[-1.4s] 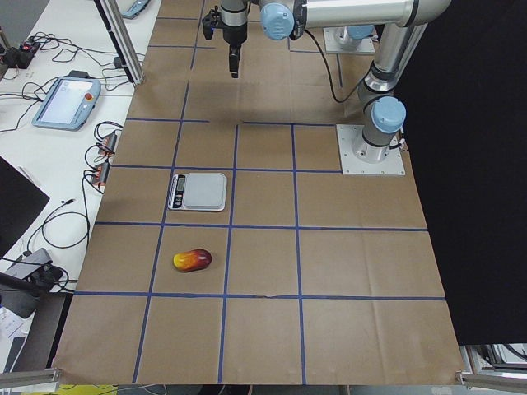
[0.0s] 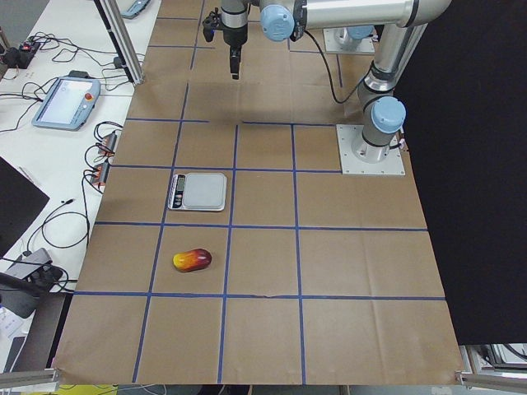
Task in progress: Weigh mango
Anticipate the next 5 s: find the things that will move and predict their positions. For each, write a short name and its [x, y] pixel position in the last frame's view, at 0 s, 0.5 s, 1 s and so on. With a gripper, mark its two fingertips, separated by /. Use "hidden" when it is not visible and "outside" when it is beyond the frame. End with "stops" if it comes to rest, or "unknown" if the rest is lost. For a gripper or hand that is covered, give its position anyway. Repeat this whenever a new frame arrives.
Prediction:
red and yellow mango: [193, 260] [193, 260] [193, 260] [193, 260] [193, 260] [193, 260] [192, 260] [192, 258] [191, 248] [189, 224] [190, 205]
black robot gripper: [236, 79]/[236, 71] [236, 80]/[236, 72] [236, 108]/[235, 98] [232, 154]/[230, 143] [220, 209]/[218, 197] [204, 245]/[201, 232] [194, 270]/[191, 255] [194, 274]/[191, 259] [192, 267]/[190, 252] [189, 242]/[187, 227] [188, 223]/[186, 208]

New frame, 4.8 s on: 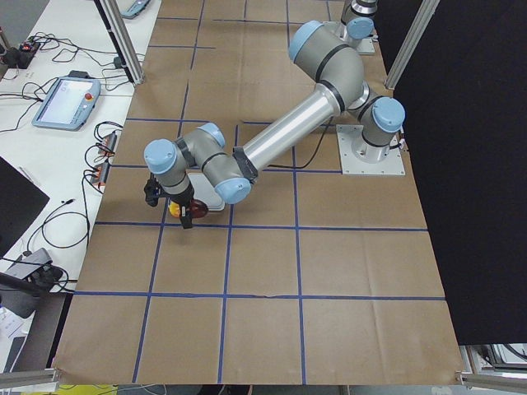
red and yellow mango: [189, 209] [192, 198] [195, 188] [197, 182] stops
black robot gripper: [187, 228]/[185, 213] [190, 216]/[188, 202] [192, 204]/[190, 190] [194, 190]/[191, 177] [194, 173]/[191, 162] [195, 157]/[191, 147] [200, 135]/[197, 126] [215, 103]/[214, 95] [230, 72]/[230, 63] [237, 67]/[237, 58] [242, 68]/[242, 60]

